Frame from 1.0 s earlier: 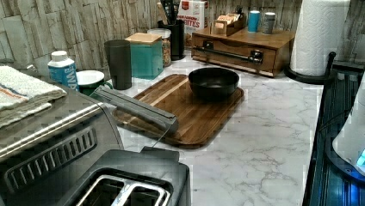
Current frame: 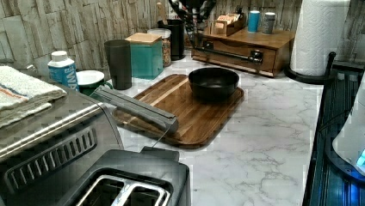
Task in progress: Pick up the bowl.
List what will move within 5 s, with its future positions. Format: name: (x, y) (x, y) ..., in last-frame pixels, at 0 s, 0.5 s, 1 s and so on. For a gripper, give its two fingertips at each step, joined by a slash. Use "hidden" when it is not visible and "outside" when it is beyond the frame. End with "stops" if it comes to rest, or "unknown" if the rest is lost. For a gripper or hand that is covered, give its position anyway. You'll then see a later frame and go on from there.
black bowl: (214, 84) (214, 84) (214, 84) (214, 84) (214, 84) (214, 84) (214, 84) (213, 83) (208, 79) (208, 80) (193, 64)
black robot gripper: (193, 48)/(201, 46) (211, 44)/(239, 43) (217, 38)/(246, 39) (227, 60)/(257, 66) (227, 70)/(256, 77) (221, 75)/(249, 82) (220, 83)/(246, 88) (232, 88)/(237, 92) (229, 83)/(233, 86) (230, 82)/(234, 85) (216, 66)/(220, 68)

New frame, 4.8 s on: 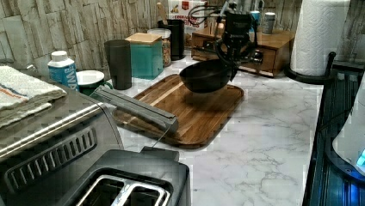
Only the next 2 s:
black bowl: (205, 76) (178, 50) (167, 37) (156, 25) (150, 17)
black robot gripper: (228, 78)/(232, 81) (202, 51)/(206, 53) (192, 37)/(196, 39) (183, 24)/(186, 26) (177, 15)/(180, 18)

